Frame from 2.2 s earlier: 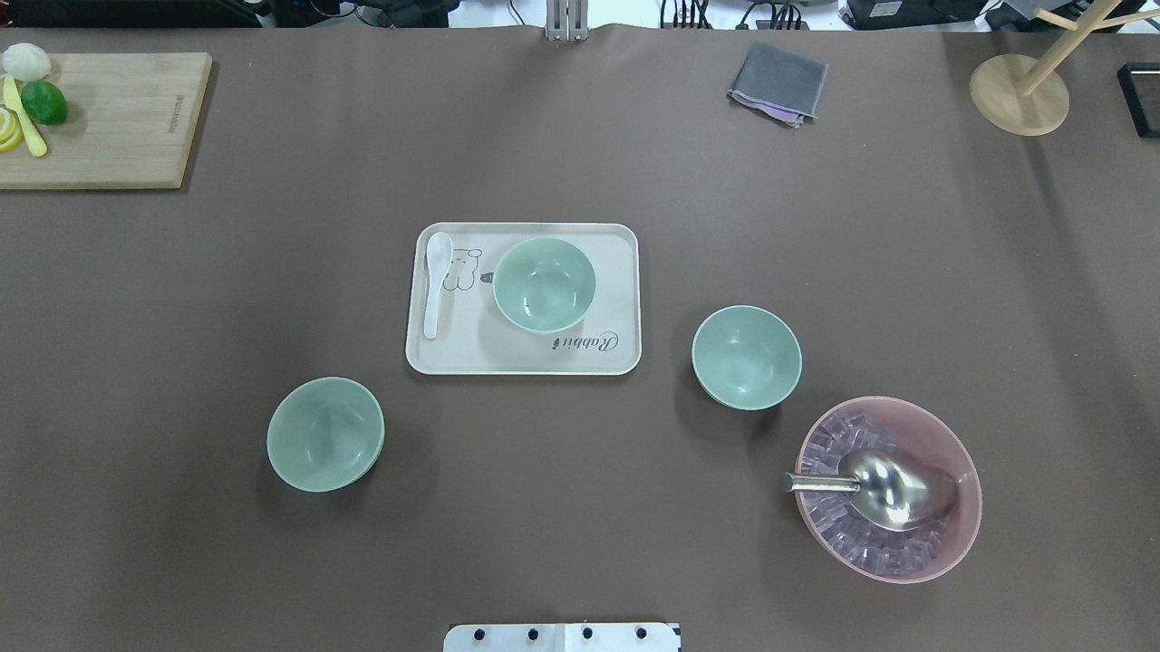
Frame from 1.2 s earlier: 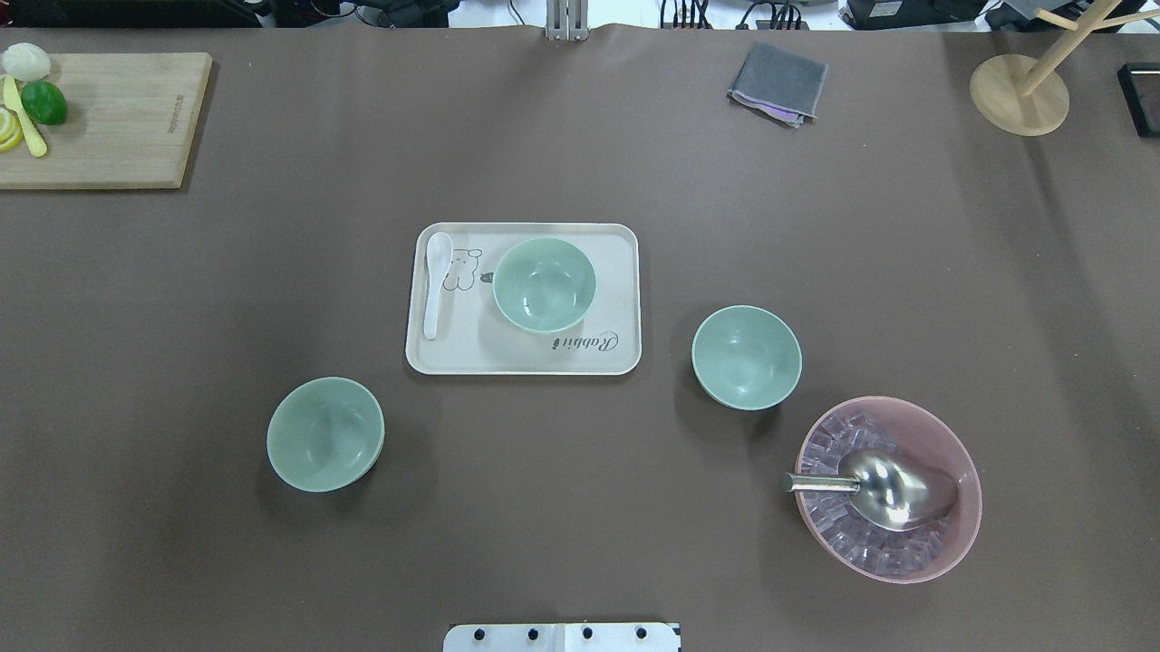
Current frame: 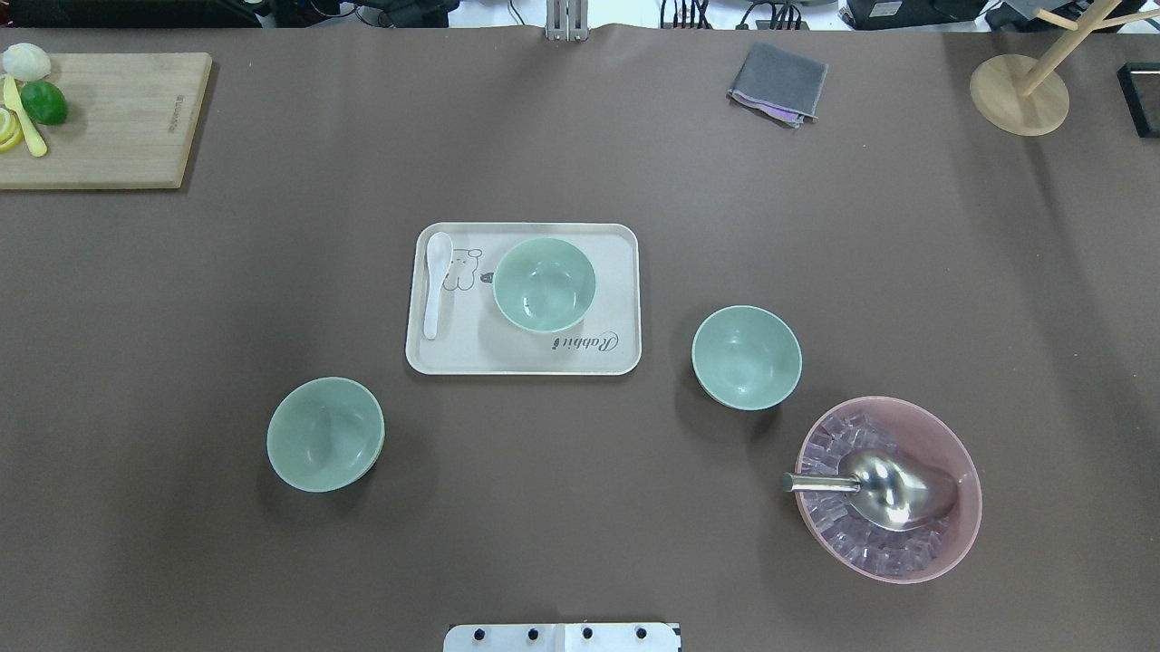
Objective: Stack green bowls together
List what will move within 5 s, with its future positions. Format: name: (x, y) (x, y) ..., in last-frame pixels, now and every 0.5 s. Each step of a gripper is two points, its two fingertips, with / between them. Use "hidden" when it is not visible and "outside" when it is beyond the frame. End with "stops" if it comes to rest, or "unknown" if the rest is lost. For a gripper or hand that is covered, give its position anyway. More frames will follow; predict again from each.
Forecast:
robot's left gripper: outside outside outside outside outside outside outside outside/(5, 208) outside/(18, 206) stops
robot's right gripper: outside outside outside outside outside outside (1091, 224)/outside (978, 246)/(1046, 236) (841, 272)/(900, 247) (784, 296)/(837, 262) (774, 325)/(819, 287)

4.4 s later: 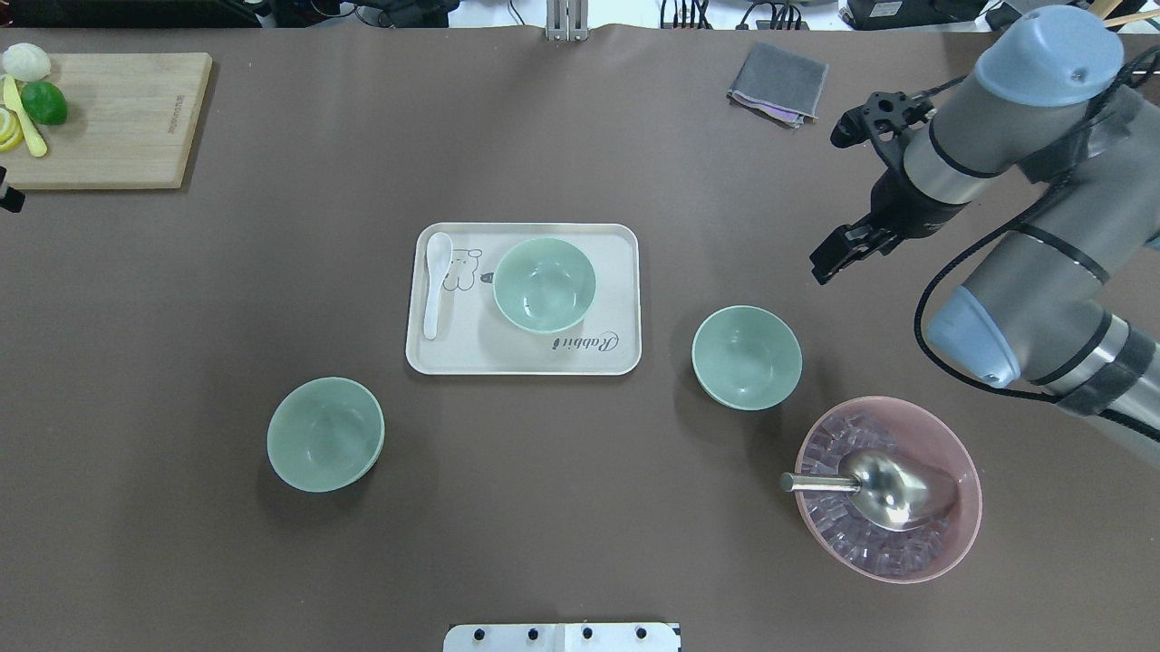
green bowl: (324, 435) (324, 435) (324, 435) (324, 435) (324, 435) (324, 435) (324, 435) (324, 435) (324, 435) (335, 420) (363, 368)
green bowl: (747, 359) (747, 359) (747, 359) (747, 359) (743, 331) (743, 284) (739, 253) (734, 221) (731, 210) stops
robot's left gripper: outside/(19, 206) outside/(18, 208) outside/(16, 210) outside/(15, 212) outside/(18, 209) (39, 230)/(109, 228) (178, 321)/(246, 317) (246, 381)/(310, 380) (275, 409)/(319, 409) (299, 424)/(305, 424) (305, 381)/(308, 381)
robot's right gripper: (792, 288)/(847, 257) (777, 317)/(823, 279) (768, 337)/(807, 303) (772, 334)/(788, 321) (771, 317)/(773, 315) (788, 258)/(790, 257) (797, 225)/(800, 224) (784, 210)/(787, 210) stops

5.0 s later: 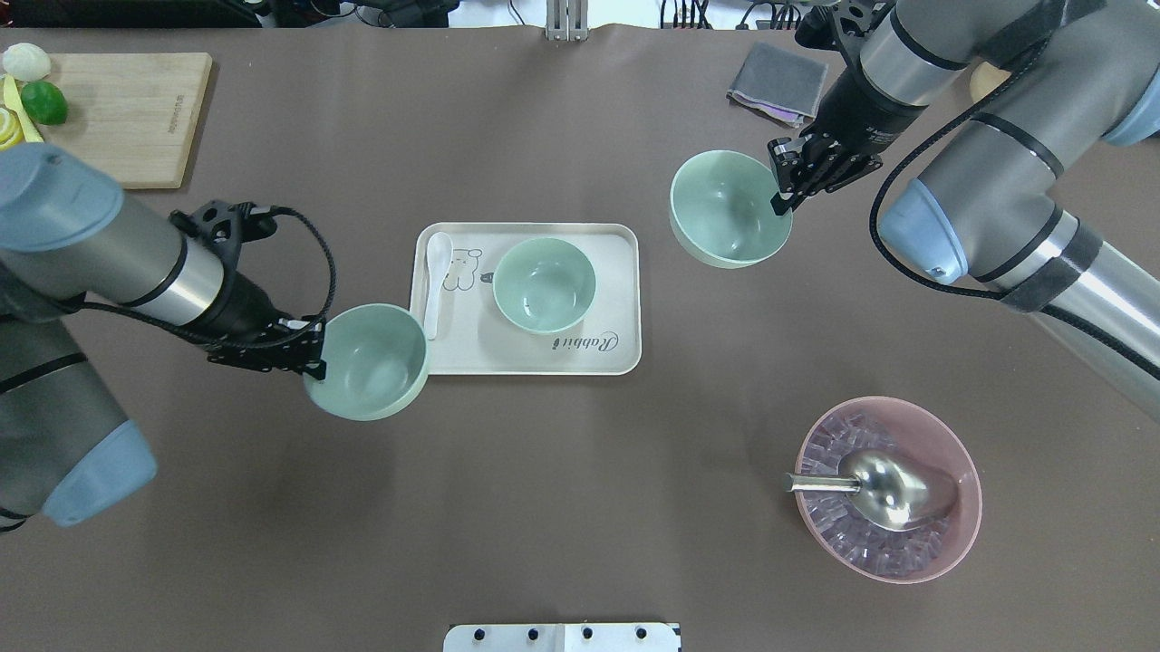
green bowl: (366, 362) (483, 296) (532, 251) (544, 250) (550, 259) (547, 266) (546, 268) (546, 271) stops
robot's left gripper: (317, 375)/(320, 374) (430, 313)/(433, 312) (481, 271)/(483, 270) (496, 273)/(499, 272) (503, 282)/(506, 281) (498, 286)/(501, 285) (498, 286)/(501, 285) (499, 294)/(501, 293) stops

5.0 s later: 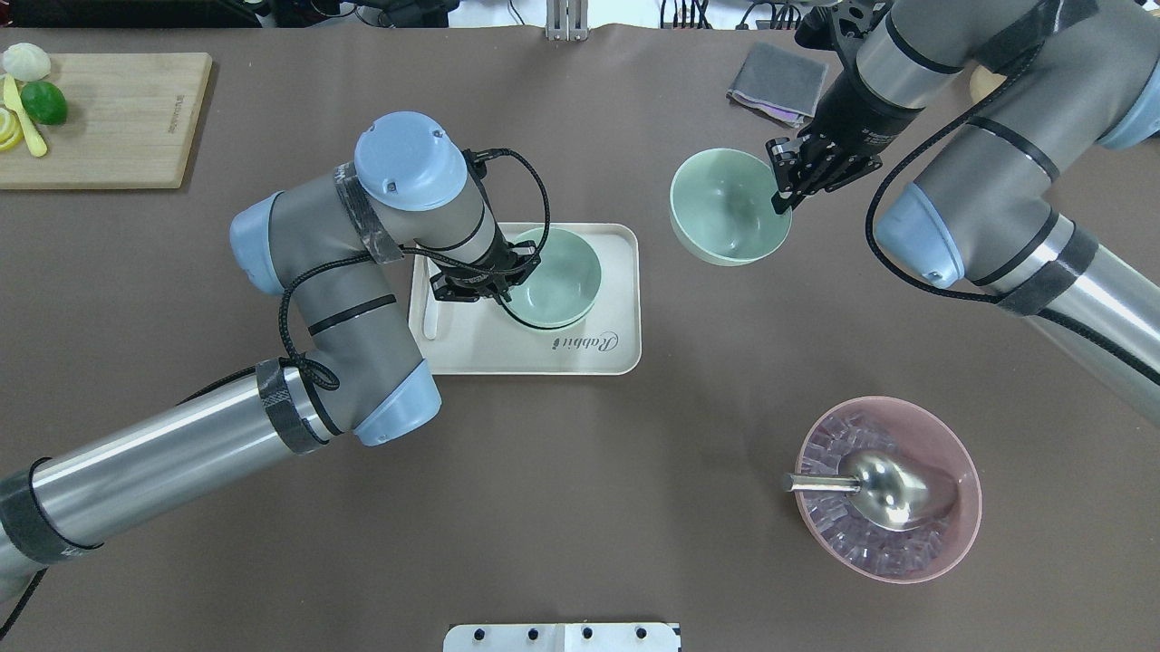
green bowl: (730, 206) (730, 206) (730, 206) (724, 207) (708, 208) (639, 205) (582, 232) (562, 251) (560, 257) stops
robot's left gripper: (502, 297)/(505, 296) (504, 296)/(506, 295) (506, 294)/(509, 293) (487, 292)/(528, 277) (439, 261)/(504, 237) (321, 248)/(392, 234) (292, 248)/(364, 236) stops
robot's right gripper: (779, 208)/(782, 208) (779, 208)/(781, 208) (778, 208)/(781, 208) (778, 208)/(781, 208) (760, 207)/(763, 207) (675, 206)/(678, 206) (626, 230)/(629, 230) (615, 250)/(618, 250) (614, 258)/(617, 257) stops

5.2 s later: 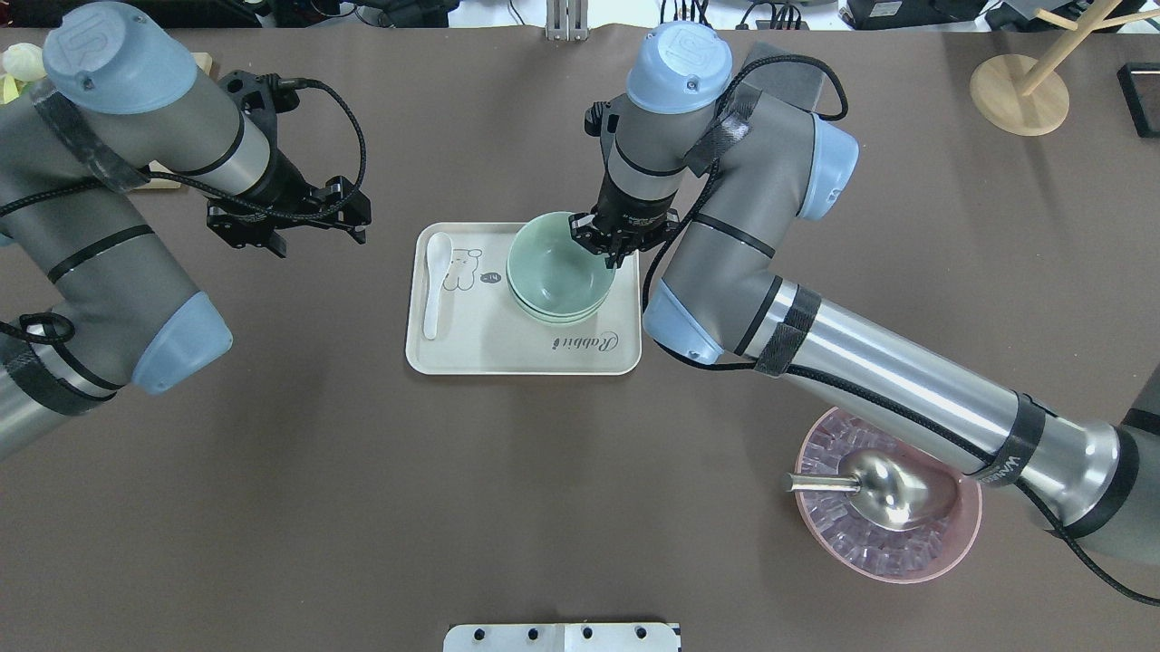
robot's left gripper: (289, 250)/(361, 238) (289, 250)/(361, 238) (289, 250)/(360, 238) (288, 248)/(360, 235) (241, 215)/(315, 207) (45, 130)/(127, 137) outside outside outside outside outside
robot's right gripper: (613, 261)/(616, 261) (611, 263)/(614, 262) (608, 263)/(619, 263) (590, 260)/(634, 256) (599, 226)/(666, 225) (731, 202)/(802, 193) (986, 178)/(1058, 158) outside outside outside outside

